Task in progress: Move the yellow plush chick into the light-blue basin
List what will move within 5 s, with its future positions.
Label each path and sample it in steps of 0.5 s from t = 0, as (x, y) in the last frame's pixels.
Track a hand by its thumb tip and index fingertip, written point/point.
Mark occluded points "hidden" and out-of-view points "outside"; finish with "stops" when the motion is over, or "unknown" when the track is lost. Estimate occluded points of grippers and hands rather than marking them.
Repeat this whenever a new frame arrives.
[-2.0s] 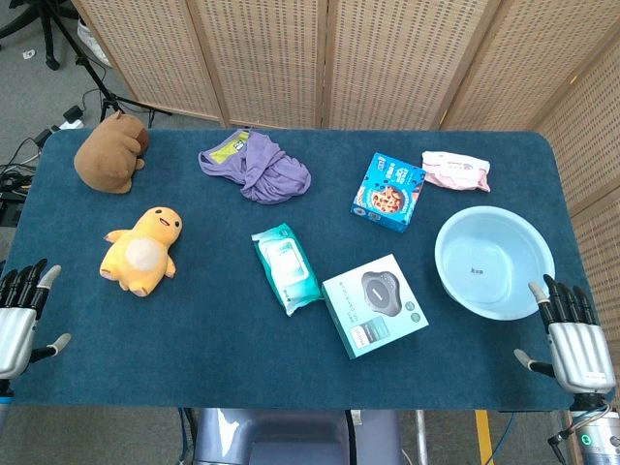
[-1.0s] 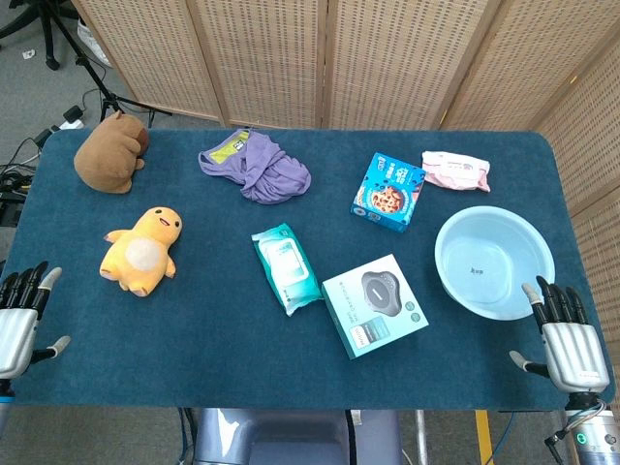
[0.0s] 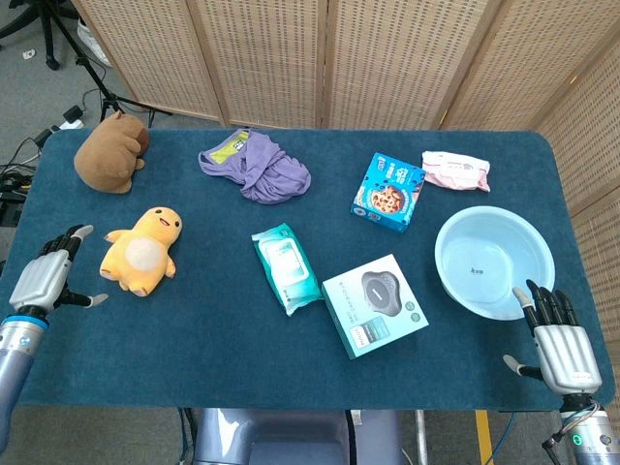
yellow plush chick: (142, 251) (142, 251) (144, 251) (144, 250) (142, 249) (132, 236) (164, 227) (219, 232) (268, 241) (293, 245) (297, 246)
left robot hand: (106, 296)/(91, 228) (135, 280)/(115, 220) (152, 270)/(128, 218) (155, 271)/(130, 223) (152, 271)/(125, 231) (139, 256)/(111, 217) (167, 250)/(143, 205) (219, 257)/(201, 205) (263, 267)/(252, 212) (285, 275)/(283, 215) (288, 279)/(291, 214)
right robot hand: (505, 357)/(514, 289) (496, 364)/(503, 295) (492, 367)/(496, 298) (490, 367)/(494, 298) (489, 368)/(493, 298) (490, 367)/(495, 298) (492, 367)/(497, 298) (495, 366)/(502, 296) (500, 365)/(509, 294) stops

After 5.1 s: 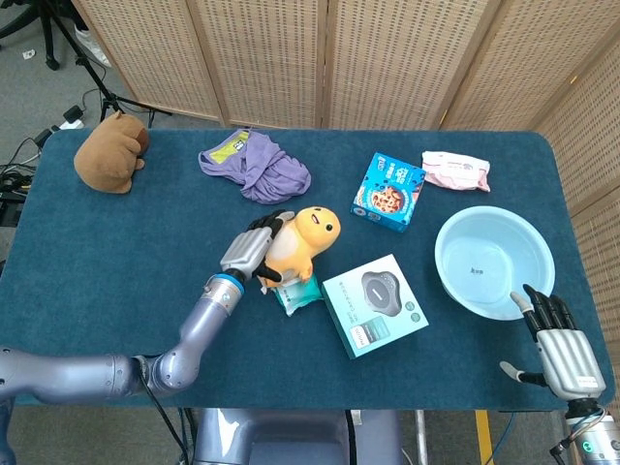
yellow plush chick: (297, 246) (307, 241) (317, 244) (317, 244) (317, 244) (317, 244) (317, 244) (317, 244) (316, 244) (312, 243) (304, 243)
left robot hand: (288, 279)/(292, 214) (273, 272)/(276, 209) (243, 256)/(246, 190) (162, 287)/(165, 222) (98, 339)/(99, 277) (98, 336)/(96, 276) (100, 336)/(99, 277) (99, 335)/(97, 277) (100, 335)/(98, 278) (104, 338)/(104, 281) (103, 338)/(103, 281)
right robot hand: (502, 363)/(512, 293) (501, 363)/(511, 293) (500, 363)/(510, 294) (501, 361)/(512, 290) (500, 357)/(511, 288) (445, 319)/(454, 244) (378, 282)/(389, 214) (324, 264)/(334, 204) (325, 271)/(324, 211) (321, 281)/(309, 220) (306, 278)/(294, 222)

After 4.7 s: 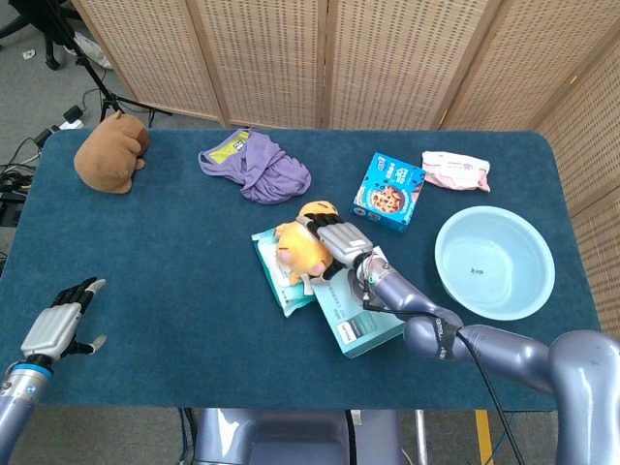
yellow plush chick: (306, 242) (302, 244) (307, 250) (314, 219) (337, 192) (425, 189) (483, 219) (512, 237) (503, 253) (490, 268) (490, 268)
teal and white speaker box: (362, 302) (374, 312) stops
left robot hand: (105, 338)/(104, 281) (103, 337)/(103, 281) (103, 336)/(103, 281) (103, 336)/(103, 280) (104, 336)/(104, 281) (108, 339)/(109, 283) (113, 343)/(116, 286) (116, 345)/(121, 288) (118, 345)/(122, 289) (116, 343)/(120, 287) (106, 336)/(107, 278)
right robot hand: (313, 280)/(298, 219) (301, 276)/(292, 224) (299, 267)/(291, 226) (305, 239)/(301, 192) (327, 214)/(328, 163) (411, 208)/(419, 159) (470, 235)/(483, 188) (500, 252)/(516, 208) (500, 259)/(521, 207) (493, 266)/(514, 200) (486, 296)/(498, 229)

